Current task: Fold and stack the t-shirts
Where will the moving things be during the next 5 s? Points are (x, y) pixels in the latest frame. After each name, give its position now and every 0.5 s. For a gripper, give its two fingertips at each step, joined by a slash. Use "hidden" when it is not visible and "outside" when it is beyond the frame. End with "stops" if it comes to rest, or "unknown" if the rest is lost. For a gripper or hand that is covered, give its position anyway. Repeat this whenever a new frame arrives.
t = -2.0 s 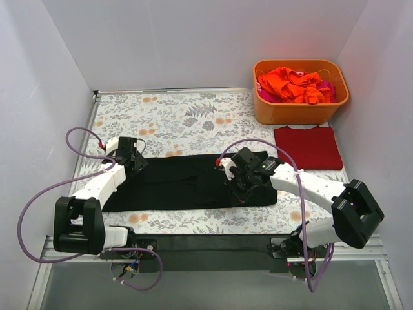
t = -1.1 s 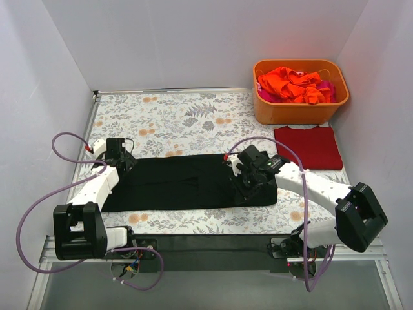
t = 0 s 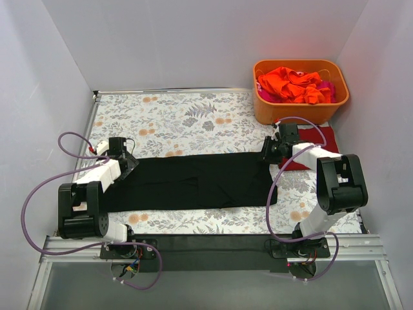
robot's left gripper: (116, 182)/(131, 167) (116, 182)/(131, 168) (116, 182)/(131, 168) (113, 173)/(129, 157) (111, 182)/(125, 164) (108, 184)/(120, 165) (144, 168)/(162, 155) (185, 196)/(203, 191) (197, 199)/(209, 196) (202, 199)/(207, 198) (203, 199)/(206, 199)
robot's right gripper: (258, 160)/(262, 161) (265, 153)/(265, 153) (262, 150)/(264, 150) (258, 141)/(264, 142) (249, 171)/(255, 172) (254, 172)/(261, 173) (242, 184)/(249, 182) (242, 202)/(248, 201) (242, 209)/(247, 208) (240, 212)/(245, 211) (239, 213)/(242, 212)

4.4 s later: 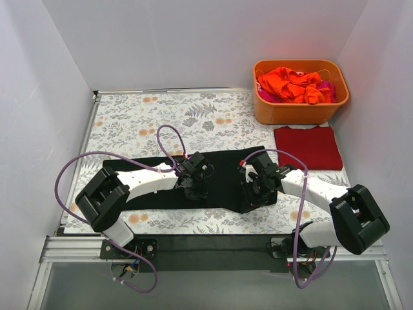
robot's left gripper: (201, 199)/(207, 198) (203, 199)/(206, 199) (203, 198)/(206, 197) (203, 176)/(206, 176) (206, 173)/(208, 172) (202, 180)/(204, 179) (198, 202)/(201, 200) (201, 190)/(205, 188) (197, 180)/(202, 178) (180, 166)/(192, 161) (142, 171)/(153, 163)
robot's right gripper: (241, 212)/(245, 211) (238, 212)/(243, 211) (240, 206)/(241, 206) (239, 183)/(239, 183) (245, 174)/(245, 174) (243, 186)/(244, 186) (240, 204)/(241, 204) (238, 191)/(239, 191) (245, 180)/(246, 180) (251, 164)/(257, 165) (262, 154)/(268, 155)

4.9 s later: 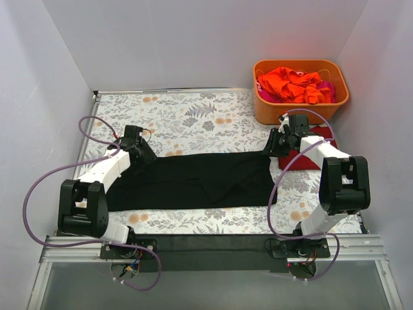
robot's left gripper: (144, 170)/(155, 162) (140, 175)/(151, 167) (140, 174)/(150, 166) (140, 172)/(154, 162) (132, 156)/(150, 144) (126, 172)/(145, 160) stops
robot's right gripper: (262, 153)/(268, 155) (260, 154)/(264, 155) (266, 151)/(267, 151) (266, 148)/(268, 149) (242, 149)/(252, 145) (221, 198)/(223, 189) (225, 199)/(226, 190) (225, 194)/(226, 187) (225, 189)/(225, 188) (224, 174)/(224, 173) (224, 167)/(224, 166)

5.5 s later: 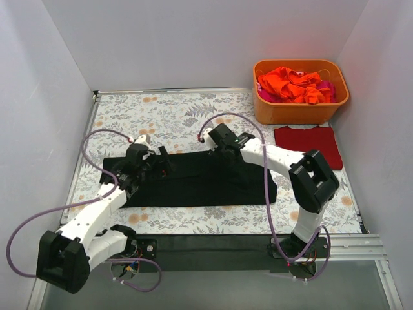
robot's left gripper: (158, 172)/(177, 166) (194, 171)/(211, 170) (202, 171)/(209, 171) (202, 173)/(208, 173) (200, 172)/(206, 172) (195, 170)/(210, 172) (165, 160)/(182, 156) (151, 173)/(169, 168) stops
robot's right gripper: (227, 162)/(230, 158) (251, 180)/(257, 180) (244, 185)/(249, 185) (244, 185)/(248, 185) (251, 186)/(252, 186) (253, 187)/(257, 188) (256, 170)/(261, 170) (249, 168)/(254, 168) (248, 166)/(252, 166) (249, 167)/(250, 167) (251, 161)/(252, 160)

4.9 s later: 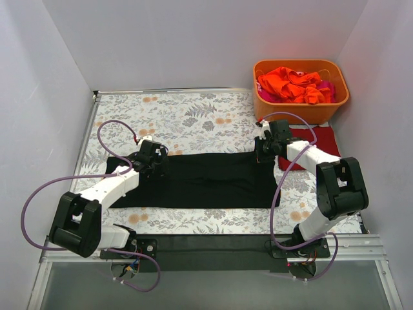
robot's left gripper: (149, 175)/(167, 170) (149, 175)/(167, 170) (171, 169)/(188, 164) (205, 169)/(219, 164) (216, 168)/(224, 165) (218, 166)/(221, 165) (213, 168)/(216, 168) (208, 159)/(223, 158) (216, 171)/(223, 171) (210, 171)/(220, 169) (182, 149)/(198, 144)
robot's right gripper: (251, 161)/(252, 161) (255, 161)/(256, 161) (254, 163)/(255, 163) (254, 163)/(254, 163) (253, 163)/(254, 163) (254, 163)/(254, 163) (257, 165)/(258, 165) (253, 162)/(257, 162) (244, 179)/(248, 179) (250, 184)/(254, 185) (250, 188)/(256, 188)

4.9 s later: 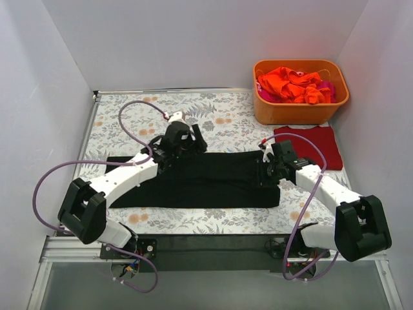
black t-shirt: (193, 181) (189, 178) (173, 165) (173, 165) (176, 163) (187, 159) (192, 157) stops
robot's left gripper: (190, 149)/(206, 145) (157, 171)/(170, 162) (155, 179)/(164, 165) (136, 170)/(150, 157) (126, 170)/(142, 158) (131, 172)/(147, 161) (132, 193)/(149, 178) (130, 210)/(143, 194) (132, 209)/(144, 195) (136, 207)/(144, 197) (139, 203)/(141, 200)
robot's right gripper: (251, 186)/(256, 186) (243, 184)/(249, 184) (231, 125)/(238, 123) (198, 152)/(204, 148) (190, 170)/(195, 166) (214, 150)/(220, 146) (203, 165)/(210, 158) (185, 220)/(187, 208) (183, 233)/(183, 221) (182, 225)/(182, 222) (181, 227)/(181, 226)

